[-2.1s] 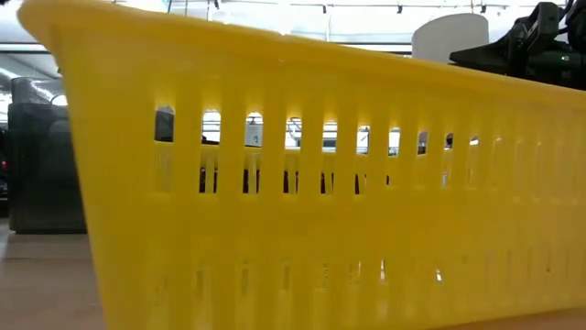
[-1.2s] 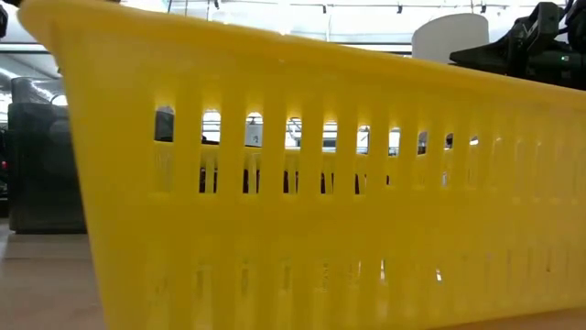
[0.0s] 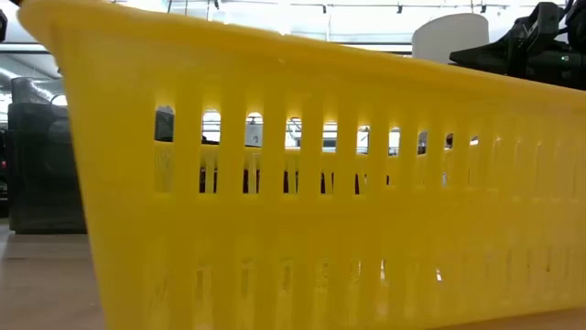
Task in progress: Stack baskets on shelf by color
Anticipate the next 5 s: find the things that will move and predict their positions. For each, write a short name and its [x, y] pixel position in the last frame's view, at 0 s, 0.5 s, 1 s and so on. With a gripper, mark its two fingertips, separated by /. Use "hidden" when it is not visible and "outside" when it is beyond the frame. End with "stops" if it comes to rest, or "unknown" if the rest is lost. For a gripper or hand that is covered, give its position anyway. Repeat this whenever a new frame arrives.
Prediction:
right gripper: [450, 56]/[449, 63] [450, 56]/[449, 63] [450, 56]/[449, 63] [450, 53]/[448, 63] [450, 47]/[446, 61] [447, 51]/[443, 66] [448, 91]/[446, 100] [455, 116]/[456, 122] [477, 132]/[487, 133] [485, 147]/[501, 145] [476, 164]/[495, 162]
left gripper: outside outside outside [82, 64]/[75, 76] [92, 74]/[80, 87] [96, 78]/[82, 92] stops

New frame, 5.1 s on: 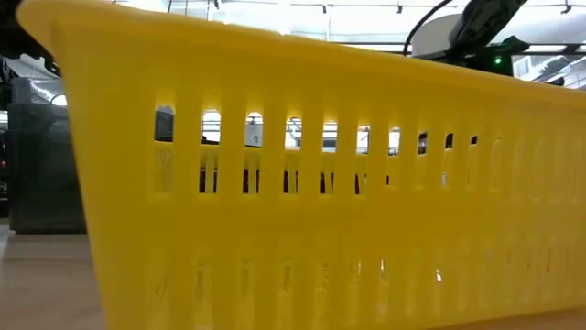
black perforated basket: hidden hidden hidden [482, 66] [394, 26] [316, 14] [327, 63] [338, 143] [336, 164] stops
right gripper: [474, 167]/[494, 165] [481, 167]/[488, 167] [478, 138]/[483, 138] [468, 60]/[473, 60] [419, 20]/[425, 20] outside [337, 64]/[342, 64] [341, 132]/[347, 132] [335, 147]/[341, 147] stops

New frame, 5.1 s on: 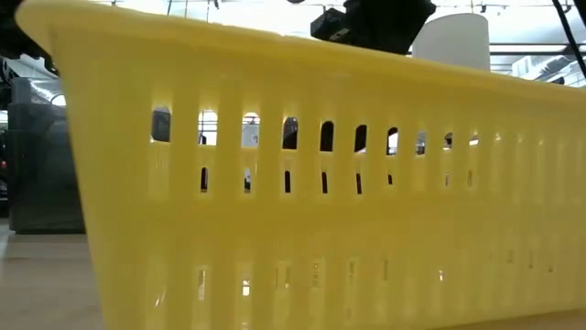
black perforated basket: [337, 165] [345, 173] [354, 180] [355, 182] [355, 185] [355, 189] stops
right gripper: [331, 147]/[339, 147] [356, 157]/[364, 157] [380, 168]/[389, 168] [383, 168]/[392, 168] [377, 179]/[387, 179] [372, 184]/[383, 184] [372, 181]/[383, 181] [383, 190]/[394, 190] [396, 189]/[407, 189] stops

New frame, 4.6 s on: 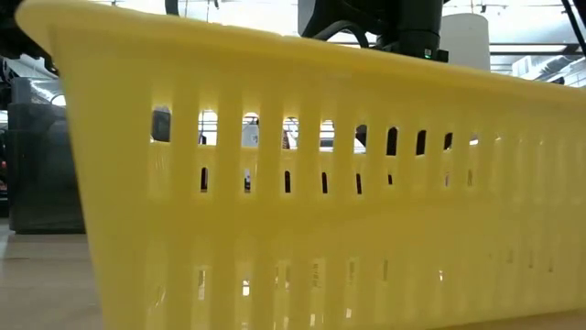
right gripper: [396, 191]/[407, 191] [396, 191]/[407, 191] [386, 191]/[411, 191] [370, 185]/[405, 185] [325, 164]/[358, 164] [297, 157]/[330, 157] [300, 171]/[332, 171] [312, 181]/[340, 181] [328, 186]/[352, 186] [336, 188]/[355, 188] [337, 182]/[351, 182]

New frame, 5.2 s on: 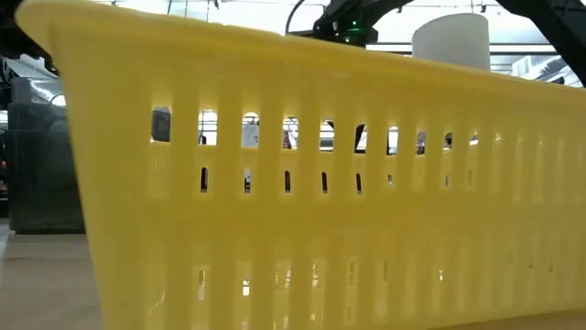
right gripper: [337, 179]/[348, 179] [316, 147]/[325, 147] [293, 110]/[302, 110] [277, 98]/[287, 98] [255, 92]/[264, 92] [216, 80]/[227, 80] [225, 83]/[237, 83] [233, 84]/[253, 84] [231, 74]/[259, 78] [208, 41]/[256, 53] [200, 4]/[263, 19]

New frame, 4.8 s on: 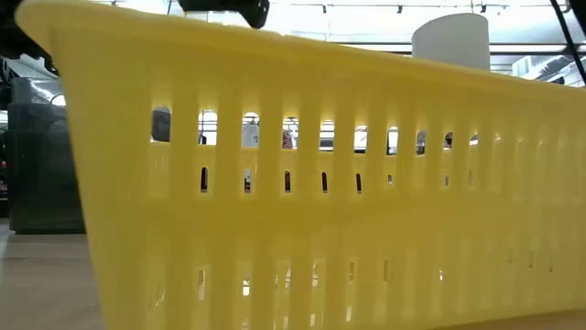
right gripper: [183, 7]/[256, 26] [224, 0]/[273, 9] [297, 0]/[338, 16] [370, 0]/[404, 23] [410, 13]/[447, 48] [427, 23]/[439, 52] [439, 29]/[432, 47] [443, 38]/[436, 55] [443, 58]/[439, 72] [448, 97]/[450, 109] [436, 98]/[451, 110]
left gripper: [96, 78]/[82, 92] [96, 78]/[82, 92] [102, 77]/[88, 91] [108, 76]/[94, 90] [118, 74]/[104, 89] [129, 68]/[115, 84] [136, 64]/[122, 81] [145, 57]/[131, 73] [161, 55]/[147, 72] stops

